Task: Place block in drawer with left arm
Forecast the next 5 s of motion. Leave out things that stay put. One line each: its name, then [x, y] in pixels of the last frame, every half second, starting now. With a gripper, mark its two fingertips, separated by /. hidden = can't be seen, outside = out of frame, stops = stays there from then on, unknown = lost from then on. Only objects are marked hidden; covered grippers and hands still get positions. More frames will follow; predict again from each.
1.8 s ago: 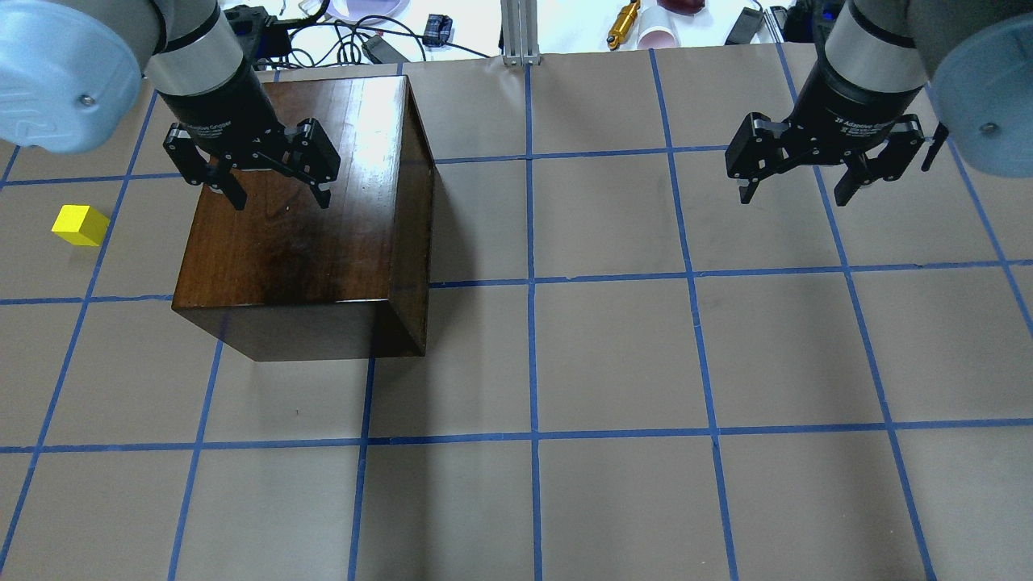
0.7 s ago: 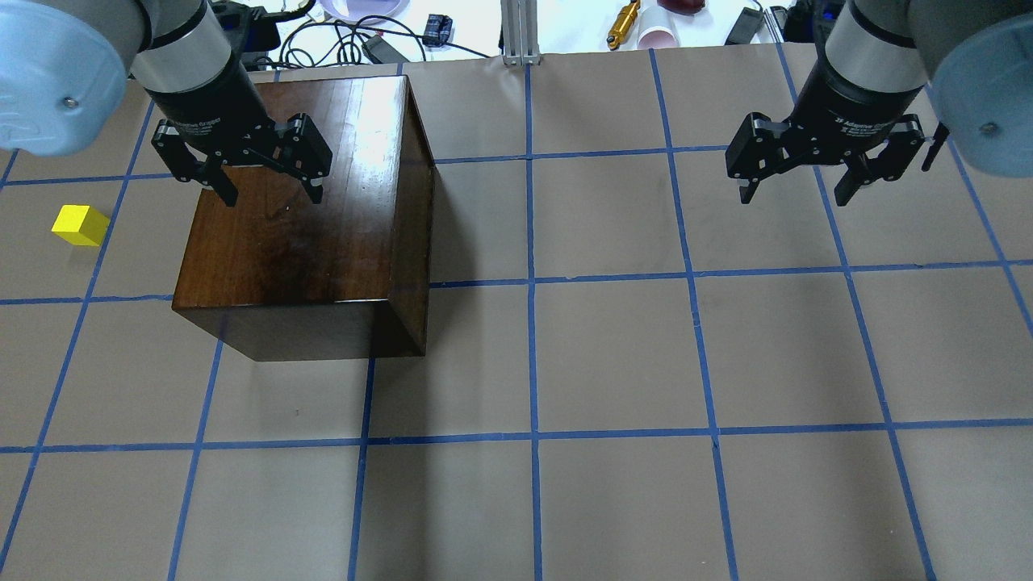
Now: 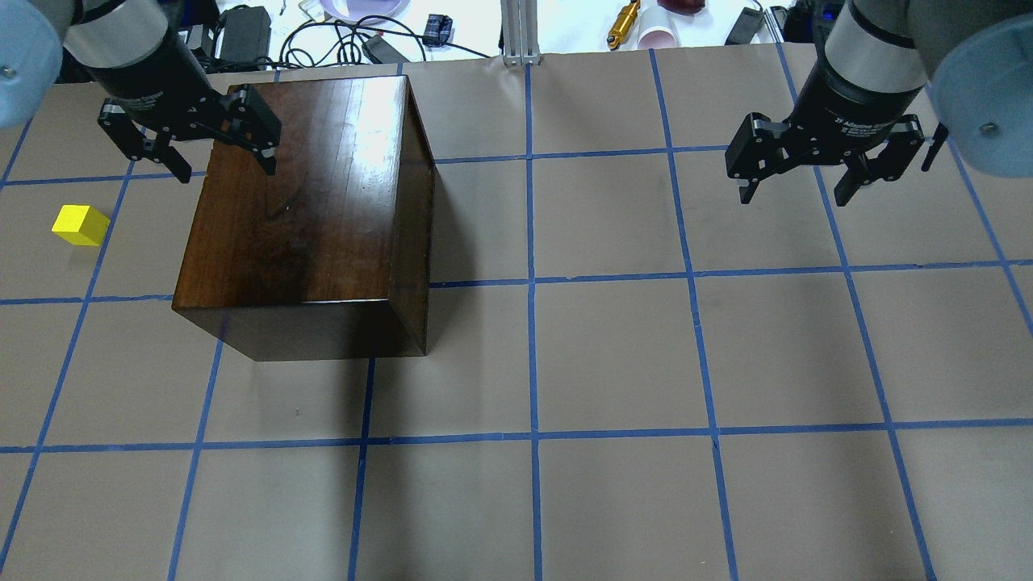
left gripper: [186, 179]/[271, 173] [91, 157]/[171, 151] [89, 173]/[155, 166] [99, 193]/[150, 186] [127, 204]/[168, 193] [159, 204]/[195, 190] [175, 207]/[205, 190] [180, 212]/[207, 193] [173, 217]/[201, 197] [159, 213]/[194, 201] [147, 206]/[189, 203]

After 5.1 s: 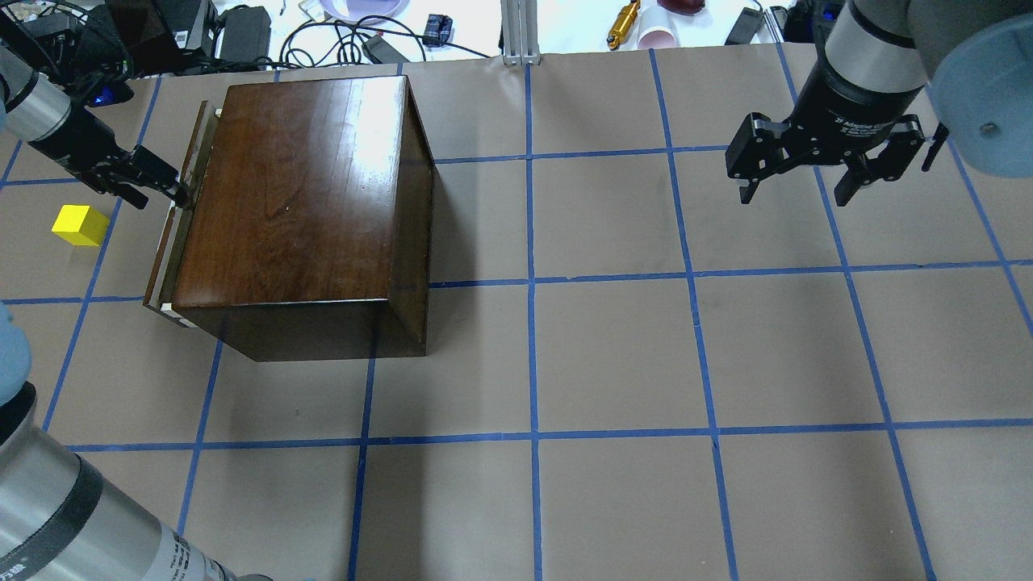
wooden drawer: [228, 213] [217, 213] [206, 214] [195, 217] [188, 218] [177, 217] stops
left gripper: [144, 205]/[187, 203] [132, 199]/[174, 200] [121, 199]/[163, 202] [108, 199]/[150, 205] [100, 196]/[142, 206] [89, 192]/[131, 203] [84, 190]/[126, 202] [81, 194]/[127, 204] [46, 183]/[95, 191] [24, 186]/[77, 194] [14, 198]/[69, 205]

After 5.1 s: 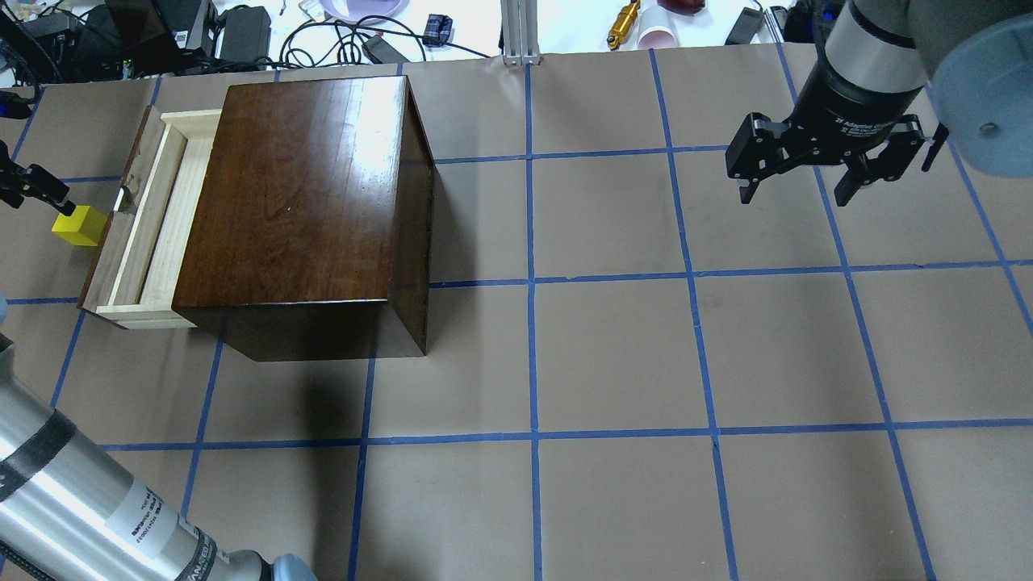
yellow block: [79, 224] [79, 225] [76, 224] [61, 191] [45, 157] [31, 125] [144, 142] [170, 166] [179, 188] stops
left gripper: [18, 205]/[73, 211] [35, 216]/[87, 220] [49, 219]/[93, 224] [37, 183]/[78, 191] [25, 148]/[63, 158] [14, 113]/[50, 126] [114, 132]/[165, 141] [141, 157]/[192, 163] [155, 180]/[201, 183] [143, 184]/[202, 174] [118, 162]/[183, 149]

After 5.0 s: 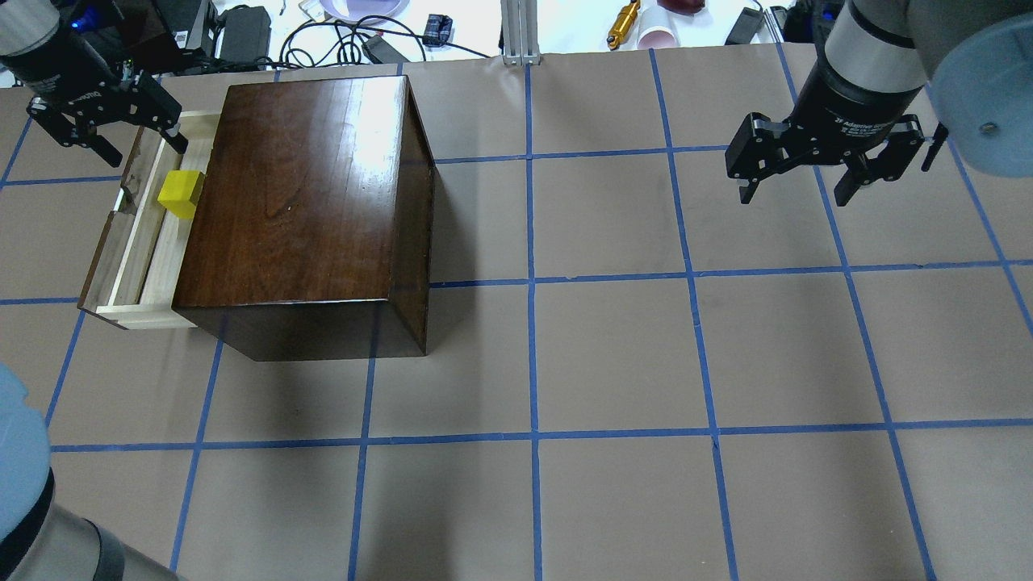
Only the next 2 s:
left gripper: [118, 163]/[182, 150] [159, 151]/[235, 138] [233, 173]/[315, 162] [255, 196]/[338, 189] [250, 210]/[334, 203]

